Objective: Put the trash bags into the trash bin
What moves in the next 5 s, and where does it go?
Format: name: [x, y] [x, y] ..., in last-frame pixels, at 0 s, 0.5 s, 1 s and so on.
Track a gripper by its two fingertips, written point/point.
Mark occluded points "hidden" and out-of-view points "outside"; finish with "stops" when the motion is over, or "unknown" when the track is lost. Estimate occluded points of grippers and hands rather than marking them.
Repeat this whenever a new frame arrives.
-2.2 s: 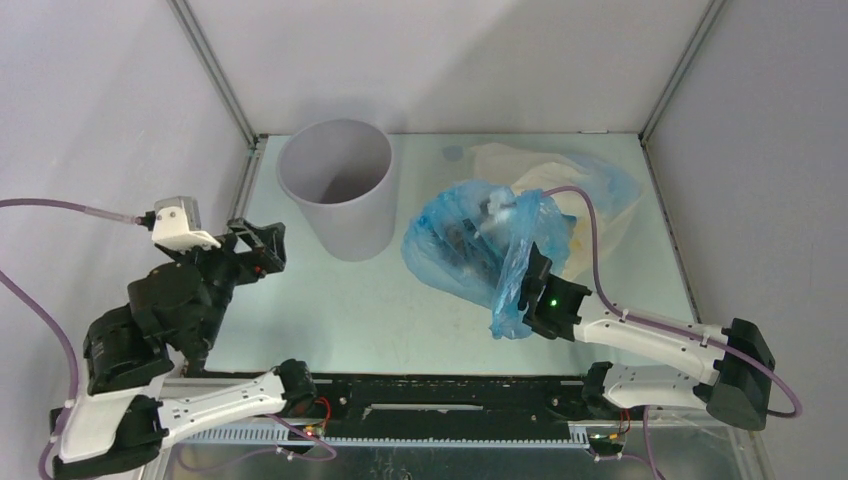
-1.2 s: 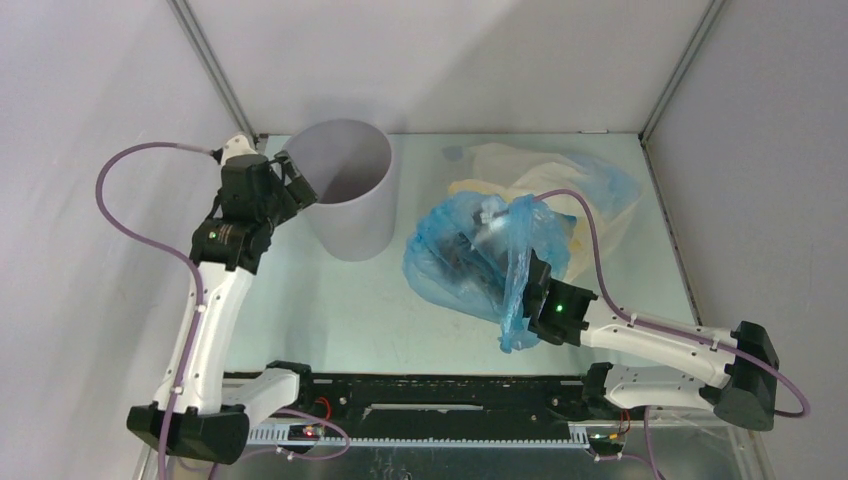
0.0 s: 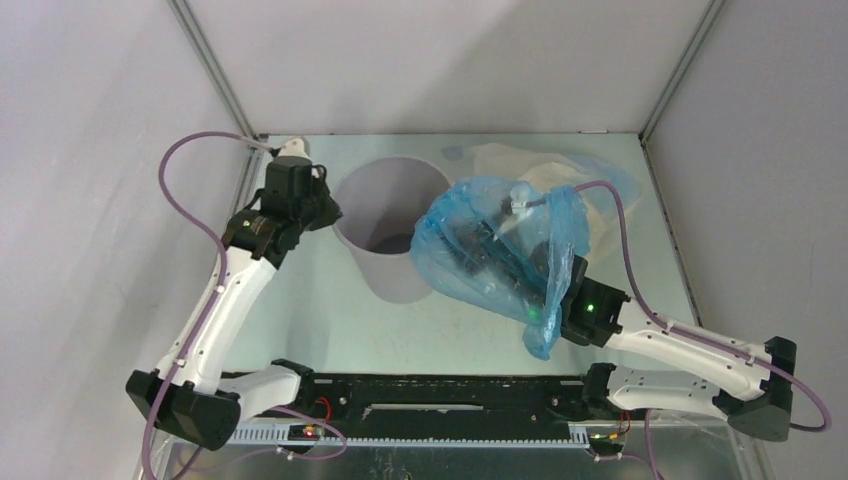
grey trash bin: [395, 229] [419, 249] [435, 262] [438, 264] stops
blue trash bag: [502, 255] [480, 242] [456, 236] [428, 238] [425, 240] [428, 240] [430, 245] [432, 244] [434, 240] [432, 241] [430, 246]
robot's left gripper: [336, 207]/[336, 207] [377, 225]/[377, 225] [361, 222]/[379, 221] [317, 237]/[336, 235] [302, 247]/[328, 244] [350, 239]/[350, 239] [354, 239]/[354, 239] [355, 233]/[355, 233] [357, 223]/[357, 223] [360, 225]/[360, 225] [358, 233]/[358, 233]
robot's right gripper: [438, 229]/[444, 226] [426, 227]/[432, 224] [417, 256]/[420, 254] [424, 267]/[428, 264] [424, 266]/[428, 263] [422, 267]/[427, 264] [422, 254]/[437, 246] [423, 255]/[439, 246] [414, 278]/[438, 263] [427, 251]/[455, 236] [482, 250]/[510, 241]

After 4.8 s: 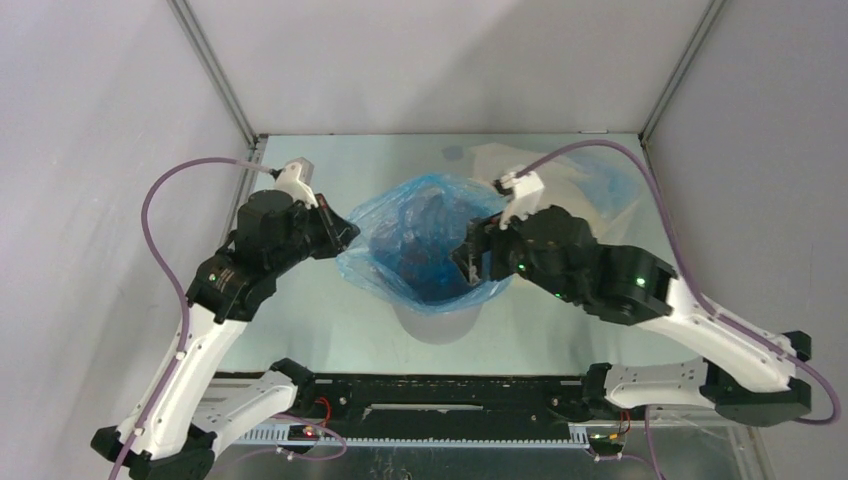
grey trash bin: [436, 269] [436, 269] [436, 269] [436, 269] [436, 269] [436, 269] [436, 269] [434, 266] [423, 263] [429, 281] [428, 289]
blue trash bag: [429, 245] [432, 248] [432, 248] [432, 248] [432, 248] [432, 248] [432, 249] [431, 248] [423, 231] [423, 254] [423, 263]
robot's left gripper: [358, 228]/[358, 228] [359, 242]/[359, 242] [358, 243]/[358, 243] [358, 244]/[358, 244] [359, 248]/[359, 248] [358, 253]/[358, 253] [360, 259]/[360, 259] [361, 256]/[361, 256] [360, 255]/[360, 255] [361, 255]/[361, 255] [369, 264]/[369, 264]
robot's right gripper: [452, 251]/[483, 236] [519, 265]/[542, 262] [493, 279]/[510, 277] [494, 276]/[501, 276] [496, 273]/[504, 273] [503, 281]/[503, 281] [497, 289]/[513, 287] [487, 278]/[492, 278] [493, 282]/[502, 282] [488, 271]/[507, 272] [483, 271]/[489, 272]

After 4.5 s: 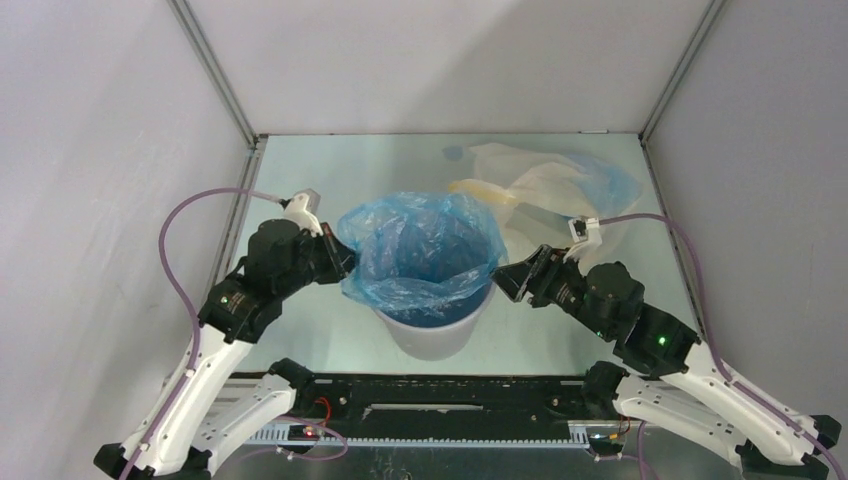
grey trash bin: [429, 282] [428, 289] [425, 274] [426, 263] stops
blue trash bag: [423, 256] [423, 264] [417, 242] [413, 229] [414, 229] [415, 229] [415, 229] [417, 233] [422, 241] [427, 247] [428, 247]
robot's left gripper: [361, 256]/[361, 256] [369, 264]/[369, 264] [368, 244]/[368, 244] [362, 216]/[362, 216] [363, 226]/[363, 226] [363, 238]/[363, 238] [364, 242]/[364, 242] [362, 247]/[362, 247] [361, 266]/[361, 266] [360, 283]/[360, 283] [358, 284]/[358, 284]
robot's right gripper: [488, 271]/[506, 271] [483, 271]/[488, 271] [480, 239]/[484, 240] [476, 210]/[487, 213] [493, 213]/[512, 215] [498, 219]/[508, 221] [490, 215]/[495, 216] [499, 217]/[499, 217] [514, 242]/[514, 242] [517, 258]/[517, 258] [507, 260]/[507, 260]

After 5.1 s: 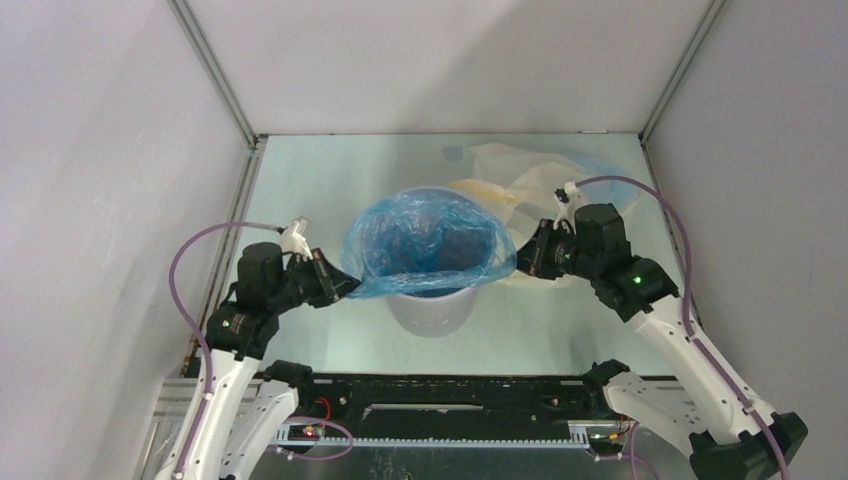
blue trash bag: [428, 247] [432, 253] [429, 270] [424, 256] stops
robot's left gripper: [359, 282]/[359, 282] [365, 293]/[365, 293] [366, 303]/[366, 303] [348, 263]/[348, 263] [327, 255]/[351, 250] [339, 255]/[351, 254] [357, 262]/[371, 261] [363, 257]/[373, 255] [359, 256]/[369, 256] [344, 238]/[360, 238] [353, 197]/[370, 203]
robot's right gripper: [508, 260]/[508, 260] [519, 274]/[519, 274] [511, 293]/[511, 293] [505, 257]/[505, 257] [515, 243]/[526, 243] [503, 209]/[514, 203] [464, 219]/[474, 214] [447, 227]/[460, 220] [457, 220]/[457, 220] [470, 196]/[471, 196] [496, 211]/[509, 205]

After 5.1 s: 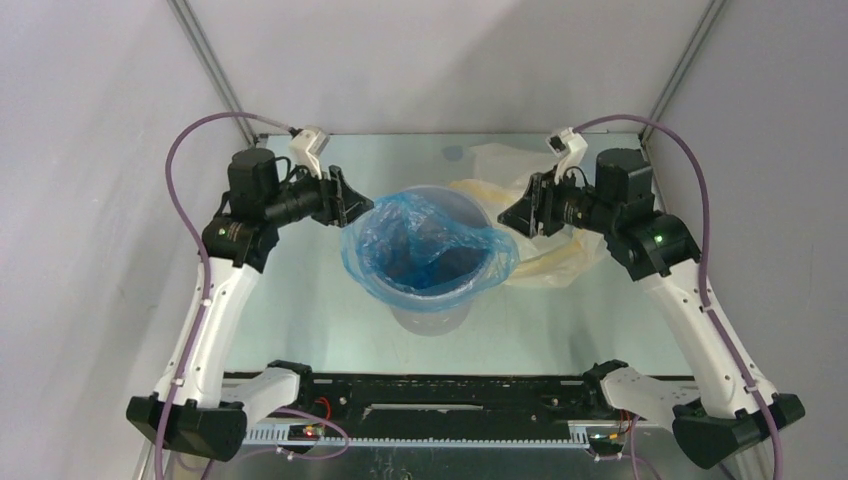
robot's left gripper: [355, 196]/[372, 202] [372, 189]/[382, 193] [374, 200]/[381, 202] [376, 195]/[376, 195] [374, 188]/[374, 188] stops
robot's right gripper: [499, 217]/[512, 210] [500, 241]/[518, 231] [493, 242]/[504, 234] [499, 235]/[505, 231] [499, 229]/[505, 225] [495, 228]/[501, 226] [489, 239]/[493, 236] [487, 239]/[489, 237] [490, 233]/[490, 233] [495, 207]/[495, 207] [498, 198]/[498, 198]

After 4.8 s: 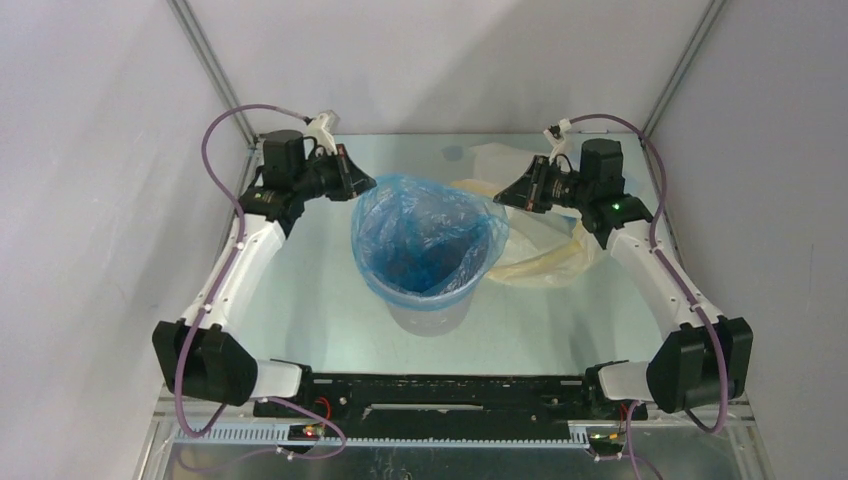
robot's left gripper: [374, 182]/[374, 182] [378, 196]/[378, 196] [380, 216]/[380, 216] [357, 207]/[371, 202] [327, 233]/[349, 227] [340, 261]/[358, 256] [350, 270]/[363, 266] [354, 266]/[364, 263] [356, 264]/[365, 262] stops
robot's right gripper: [496, 197]/[496, 197] [498, 205]/[498, 205] [492, 226]/[492, 226] [505, 220]/[507, 220] [495, 204]/[497, 203] [427, 255]/[427, 255] [430, 273]/[430, 273] [434, 287]/[434, 287] [436, 299]/[436, 299] [438, 306]/[438, 306] [439, 311]/[439, 311]

